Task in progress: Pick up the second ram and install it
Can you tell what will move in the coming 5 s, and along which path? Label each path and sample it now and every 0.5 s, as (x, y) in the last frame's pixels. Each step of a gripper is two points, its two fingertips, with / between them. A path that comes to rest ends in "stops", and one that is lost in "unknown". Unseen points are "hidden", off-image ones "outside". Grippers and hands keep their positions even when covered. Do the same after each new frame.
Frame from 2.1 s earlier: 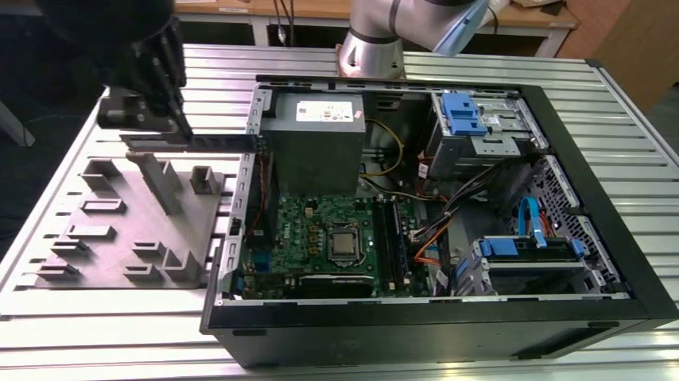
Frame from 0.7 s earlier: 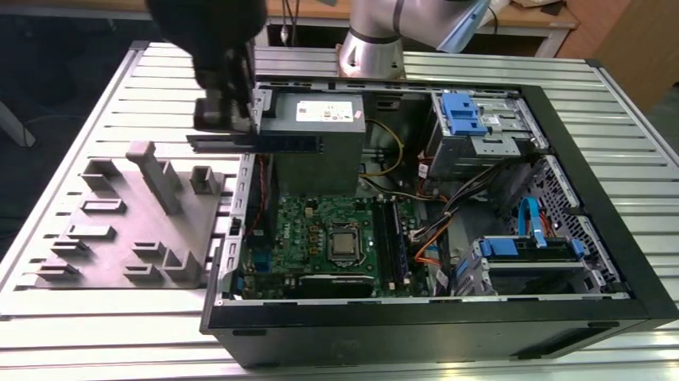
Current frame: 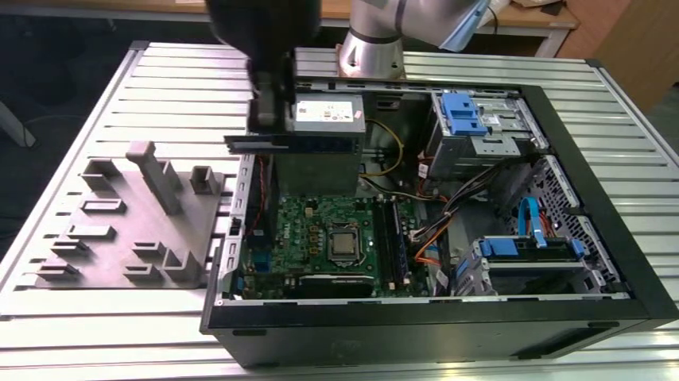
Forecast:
dark RAM stick: (291, 145) (311, 145) (331, 145) (351, 146) (368, 147) (377, 148) (376, 152) (376, 155) (375, 158) (374, 162) (373, 165)
gripper: (284, 140)/(284, 140) (307, 141)/(307, 141) (327, 142)/(327, 142) (349, 143)/(349, 143) (370, 143)/(370, 143) (374, 142)/(374, 142) (374, 144)/(374, 144) (373, 149)/(373, 149) (371, 154)/(371, 154) (369, 158)/(369, 158) (368, 161)/(368, 161)

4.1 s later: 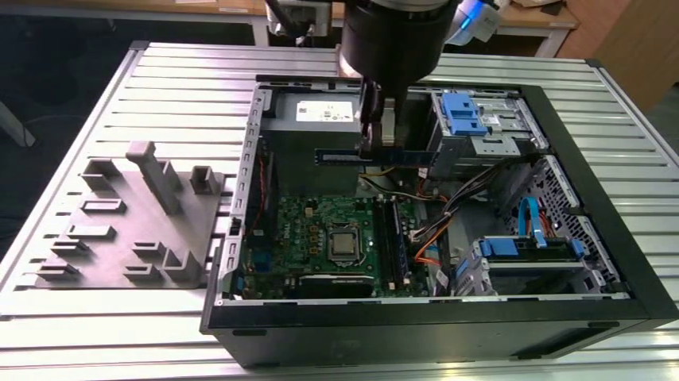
dark RAM stick: (375, 159) (374, 162) (373, 166) (372, 169) (371, 173) (370, 177) (369, 180) stops
gripper: (370, 155)/(370, 155) (369, 159)/(369, 159) (368, 161)/(368, 161) (367, 164)/(367, 164) (367, 169)/(367, 169) (366, 173)/(366, 173) (365, 177)/(365, 177) stops

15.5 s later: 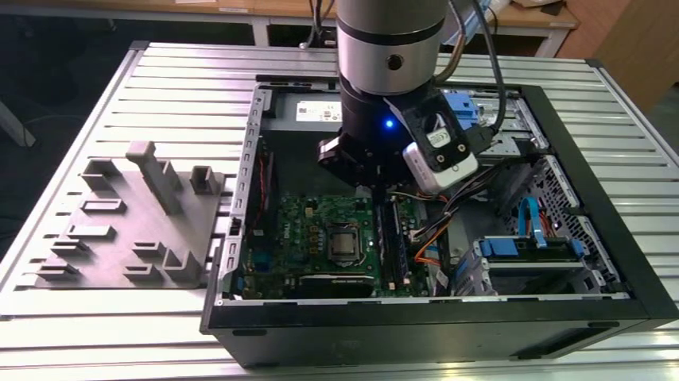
dark RAM stick: (379, 200) (379, 201) (382, 202) (386, 204) (387, 205) (386, 207) (385, 207) (384, 206) (384, 206) (388, 209) (389, 213)
gripper: (380, 199)/(380, 199) (380, 200)/(380, 200) (383, 201)/(383, 201) (387, 202)/(387, 202) (387, 204)/(387, 204) (387, 205)/(387, 205) (387, 205)/(387, 205) (383, 206)/(383, 206) (383, 206)/(383, 206) (387, 207)/(387, 207) (387, 211)/(387, 211)

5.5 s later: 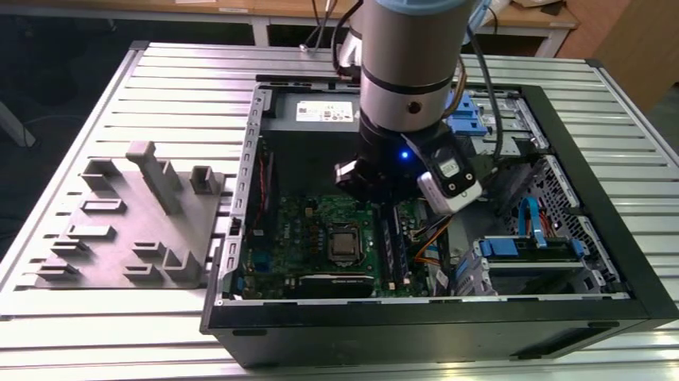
dark RAM stick: (390, 216) (389, 219) (387, 220) (391, 222) (394, 224) (395, 226) stops

